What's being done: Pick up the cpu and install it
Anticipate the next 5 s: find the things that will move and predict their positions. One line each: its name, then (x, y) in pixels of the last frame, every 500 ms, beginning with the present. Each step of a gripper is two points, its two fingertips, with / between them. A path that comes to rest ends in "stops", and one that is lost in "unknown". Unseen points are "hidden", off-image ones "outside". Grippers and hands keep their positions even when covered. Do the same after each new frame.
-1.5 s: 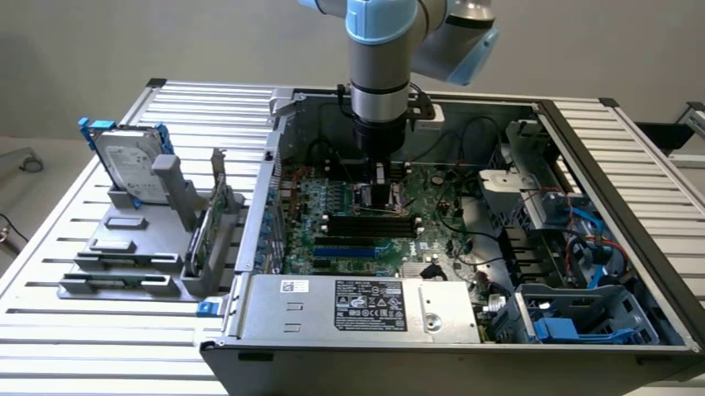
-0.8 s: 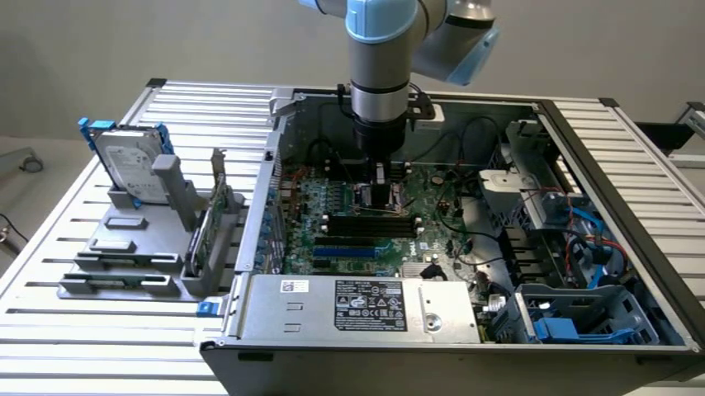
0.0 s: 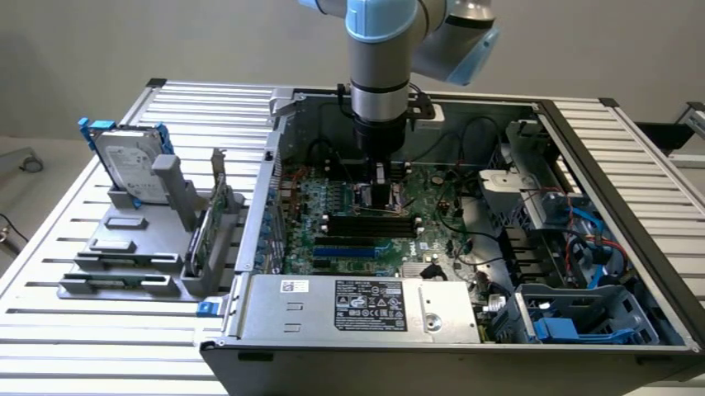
gripper: (380, 209)/(378, 187) (380, 208)/(378, 186) (380, 205)/(378, 183) (381, 202)/(378, 180) (380, 197)/(378, 175) (377, 190)/(376, 175) (369, 184)/(369, 180) (359, 182)/(359, 182) (353, 182)/(353, 182) stops

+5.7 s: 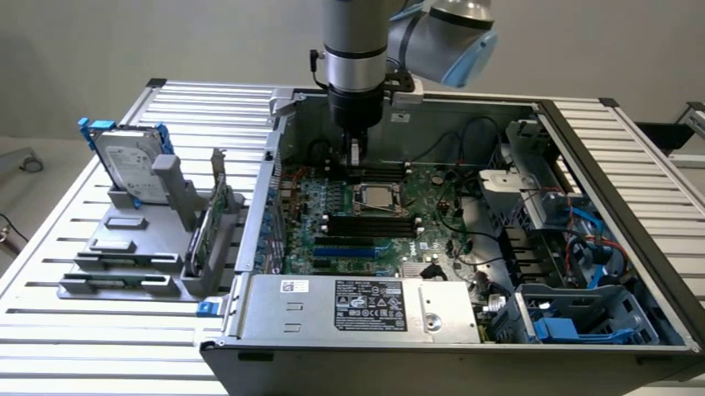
gripper: (355, 181)/(355, 181) (369, 178)/(369, 178) (383, 175)/(383, 175) (397, 173)/(397, 173) (412, 172)/(412, 172) (426, 170)/(426, 170) (440, 169)/(440, 169) (442, 173)/(442, 172) (441, 177)/(441, 176) stops

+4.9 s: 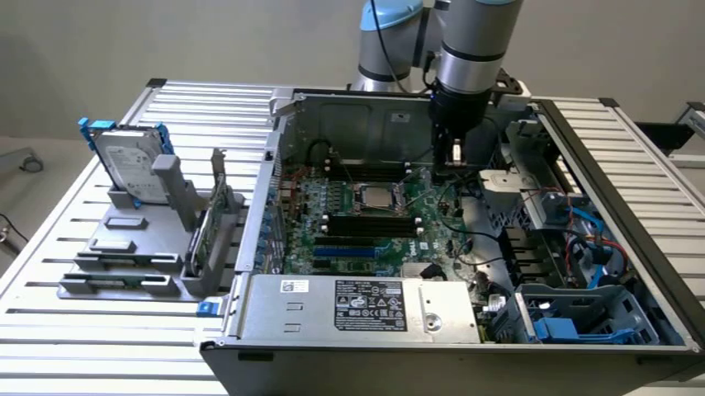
metal CPU socket load plate: (411, 194) (410, 192) (407, 190) (404, 188) (401, 186) (394, 186) (380, 194) stops
gripper: (438, 179)/(438, 179) (433, 179)/(432, 179) (427, 179)/(427, 179) (421, 179)/(421, 178) (415, 178)/(415, 178) (408, 178)/(408, 178) (403, 178)/(403, 178) (397, 178)/(397, 178) (391, 178)/(391, 178) (384, 179)/(384, 178) (377, 179)/(377, 179)

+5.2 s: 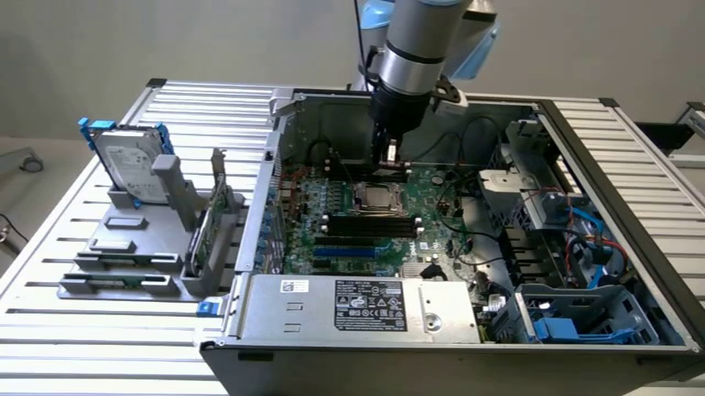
gripper: (375, 180)/(375, 180) (370, 181)/(370, 181) (367, 184)/(367, 183) (364, 186)/(364, 185) (361, 188)/(361, 188) (359, 190)/(359, 190) (358, 192)/(358, 192) (357, 194)/(357, 194) stops

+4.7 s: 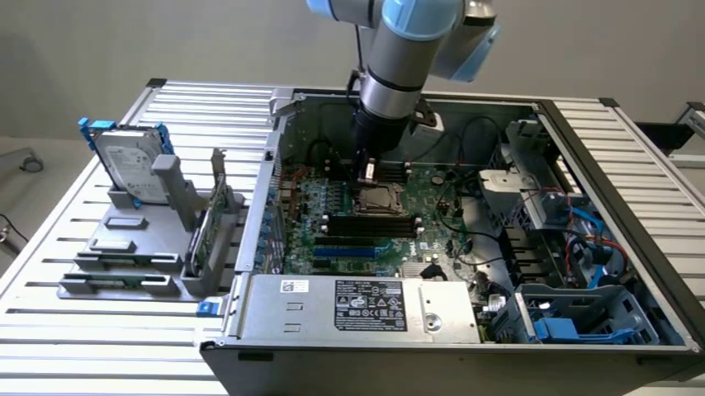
gripper: (354, 193)/(354, 193) (351, 192)/(351, 191) (346, 190)/(346, 190) (343, 187)/(343, 187) stops

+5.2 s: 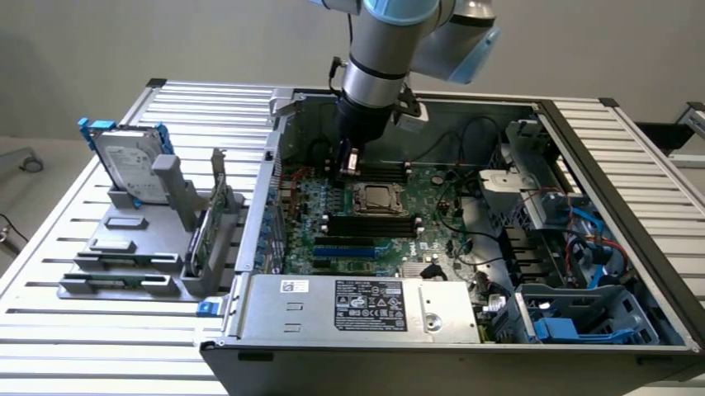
gripper: (339, 185)/(339, 185) (339, 185)/(339, 185) (338, 182)/(338, 182) (331, 177)/(331, 176) (324, 174)/(324, 174) (323, 174)/(323, 173) (323, 173)/(323, 172) (323, 171)/(323, 171) (323, 169)/(323, 169) stops

